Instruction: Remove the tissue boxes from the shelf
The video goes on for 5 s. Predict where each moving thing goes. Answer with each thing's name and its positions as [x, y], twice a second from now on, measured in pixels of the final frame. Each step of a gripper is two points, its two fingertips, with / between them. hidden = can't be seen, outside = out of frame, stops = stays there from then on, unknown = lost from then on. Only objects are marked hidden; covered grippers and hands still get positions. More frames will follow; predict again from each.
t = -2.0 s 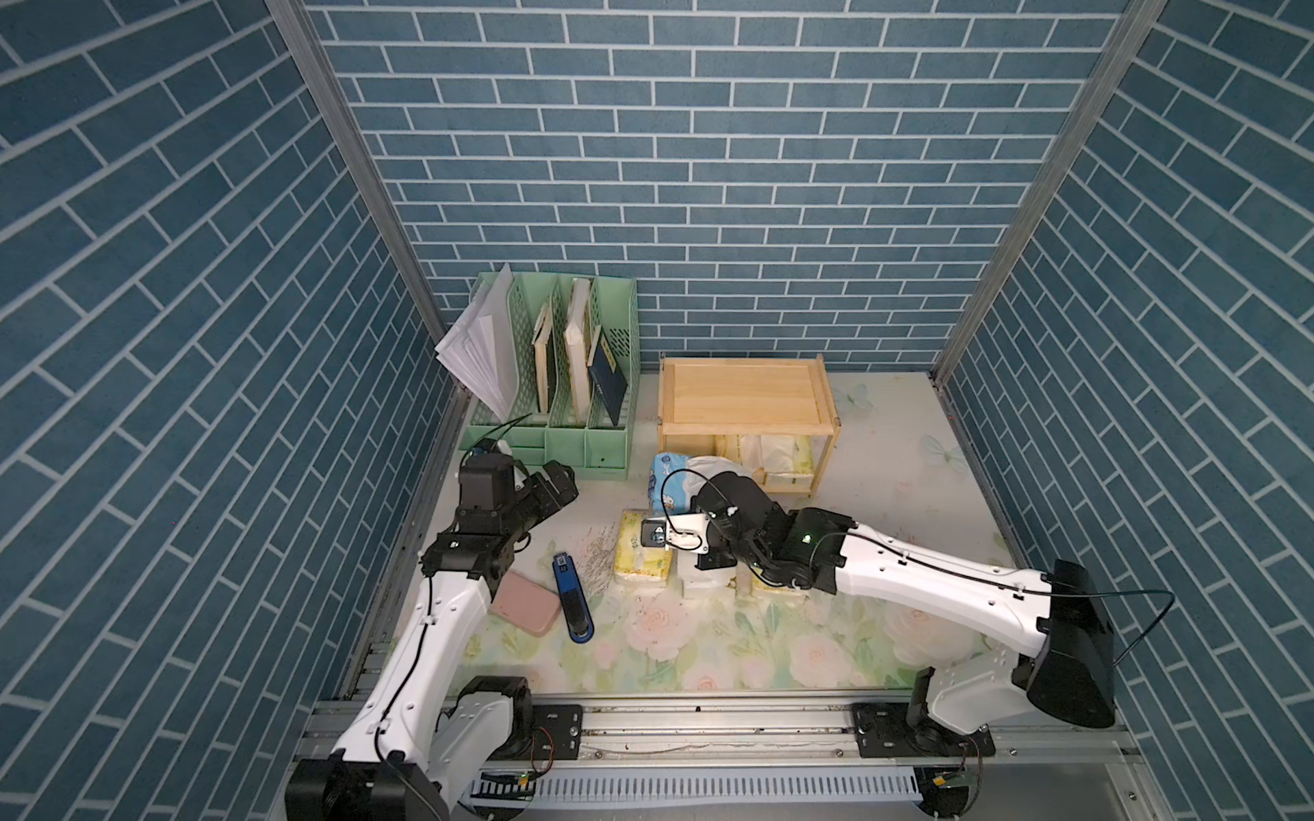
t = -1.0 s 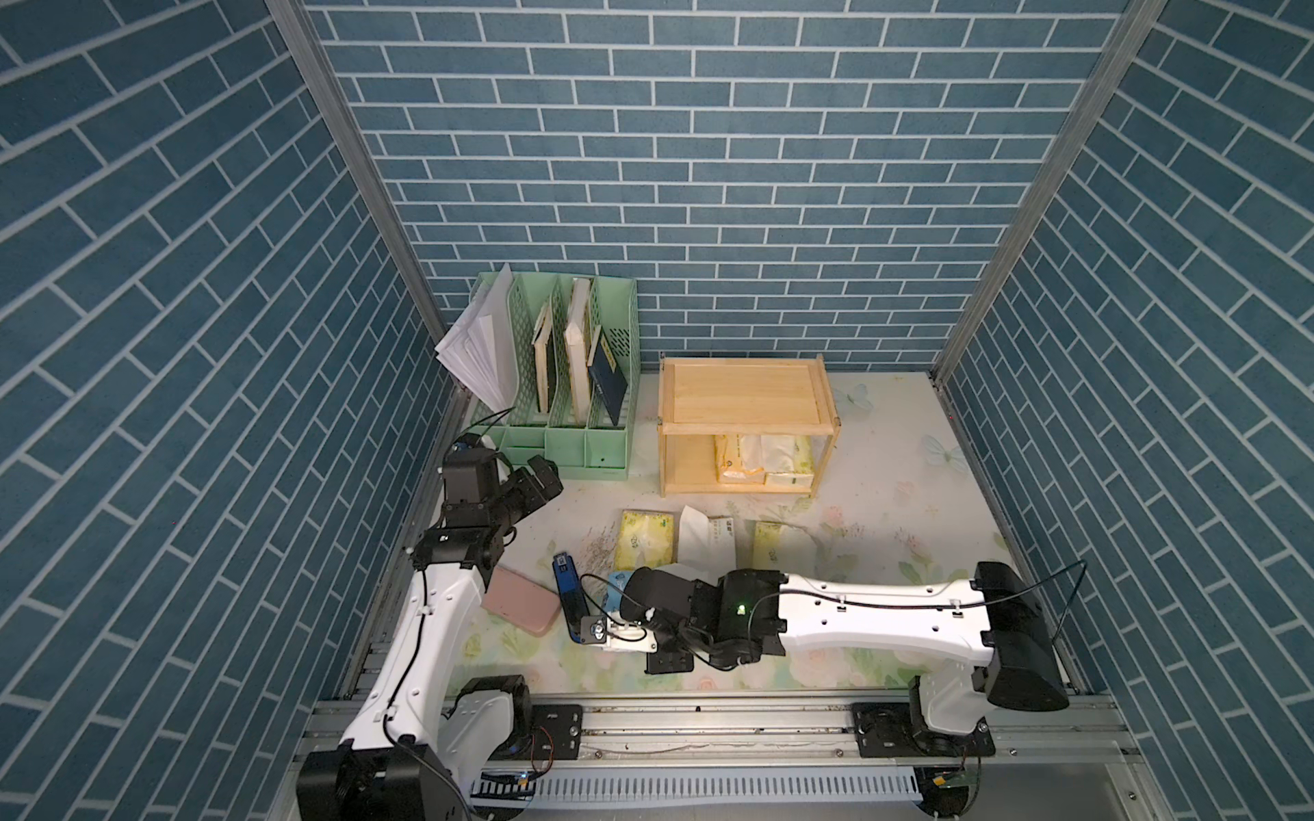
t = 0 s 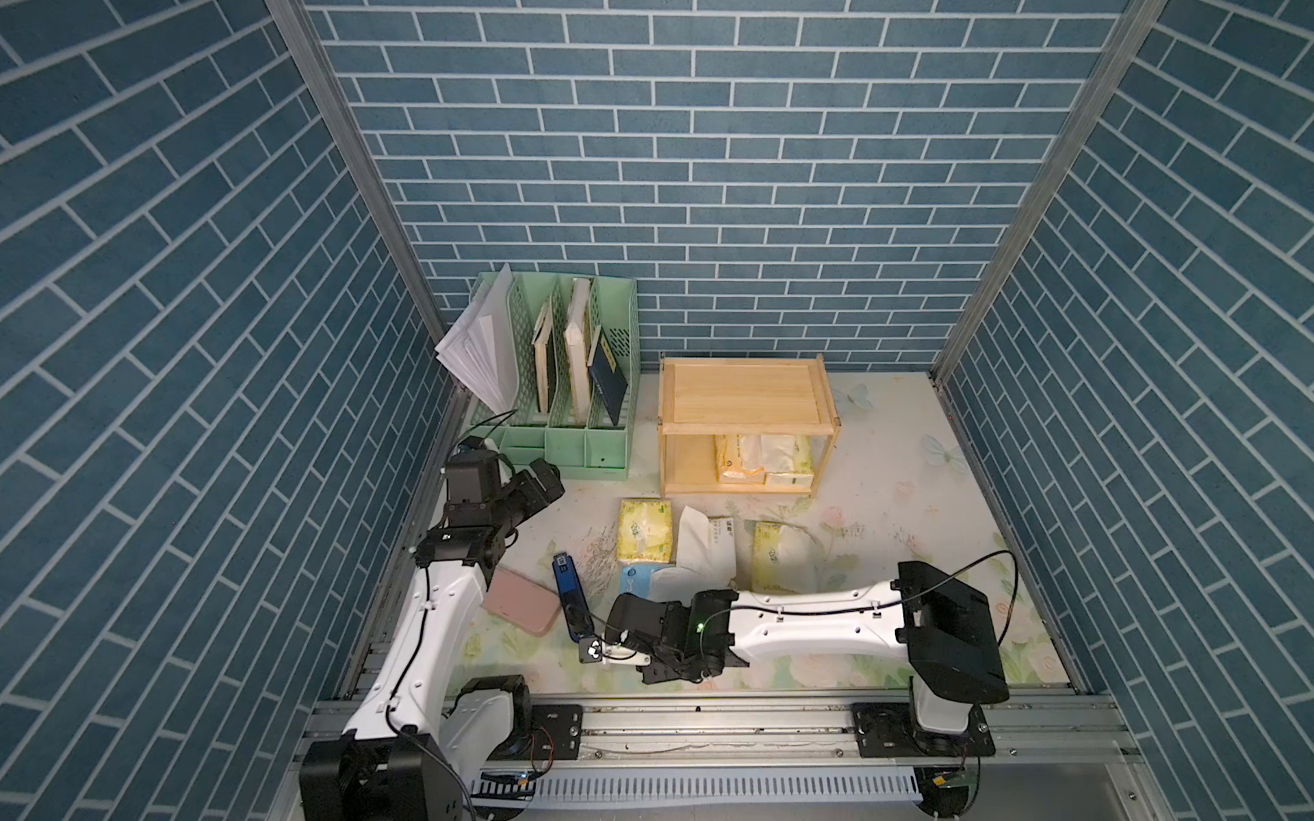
robot's right gripper: [642, 651]/[641, 630] [650, 613]/[652, 571] [732, 542]/[740, 507] [749, 511]/[754, 482] [742, 496]/[743, 469] [741, 485]/[740, 460] [741, 476]/[741, 473] [739, 474]/[739, 473] [731, 481]/[731, 479] [724, 516]/[724, 514] [729, 580]/[728, 578]

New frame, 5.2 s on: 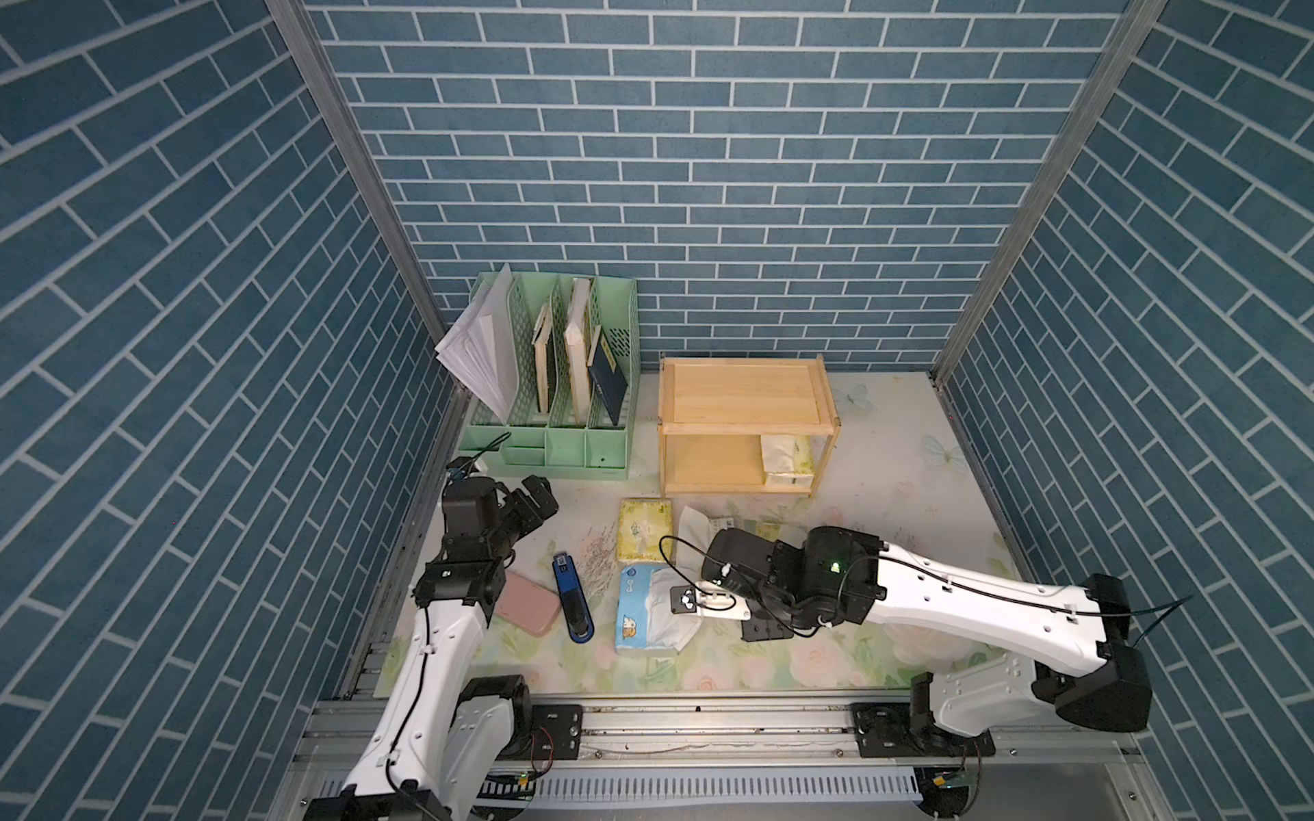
robot's left gripper: [502, 510]/[546, 481] [501, 511]/[545, 482] [501, 514]/[545, 485] [502, 513]/[545, 484] [504, 510]/[548, 481] [534, 496]/[572, 473] [630, 499]/[662, 489] [703, 501]/[740, 490] [744, 500]/[772, 484] [755, 489]/[780, 468] [758, 482]/[782, 461]
robot's right gripper: [737, 599]/[737, 597] [747, 629]/[747, 627] [728, 640]/[727, 637] [724, 655]/[722, 647] [716, 671]/[707, 629] [708, 582]/[716, 523] [747, 436]/[797, 398] [835, 403]/[892, 402] [859, 407]/[915, 412] [878, 410]/[935, 418] [886, 414]/[943, 424]

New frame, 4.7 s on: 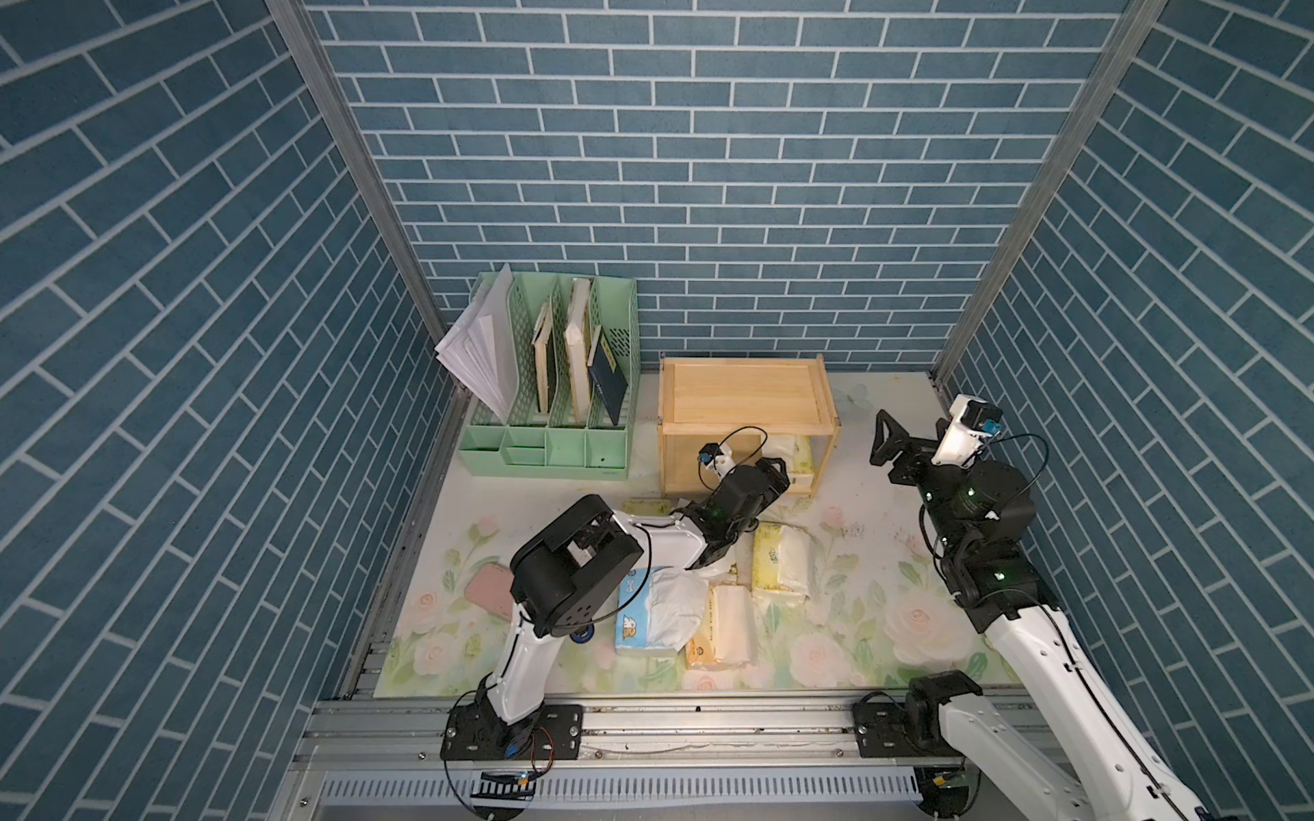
yellow pack with white tissue: [786, 458] [786, 458] [786, 458] [786, 459] [783, 465] [782, 477] [781, 506] [777, 556] [773, 601] stops
robot's left gripper: [758, 483]/[782, 461] [758, 475]/[781, 456] [757, 474]/[775, 460] [766, 468]/[769, 465] [762, 469]/[763, 468] [759, 475]/[761, 474] [755, 500]/[756, 499] [750, 541]/[751, 539] [744, 604]/[746, 603] [751, 592]/[753, 590] [749, 608]/[770, 590]

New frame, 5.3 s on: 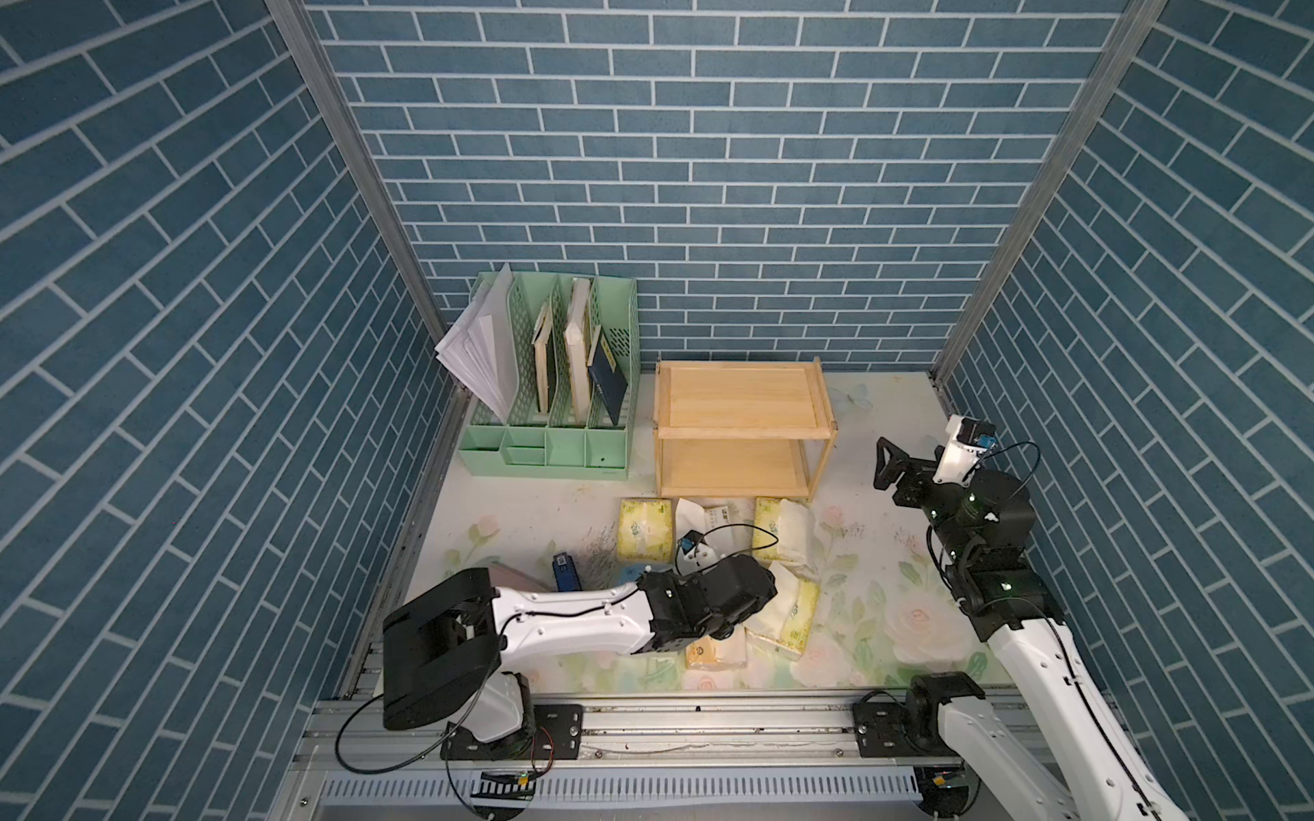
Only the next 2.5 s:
robot's left gripper: [740, 602]/[772, 577] [693, 540]/[739, 515] [566, 489]/[610, 455] [483, 493]/[531, 457] [439, 520]/[490, 482] [457, 511]/[510, 484]
robot's right gripper: [881, 441]/[937, 449] [880, 451]/[937, 458] [906, 464]/[962, 481] [910, 499]/[964, 522] [897, 498]/[952, 513] [874, 475]/[928, 480]

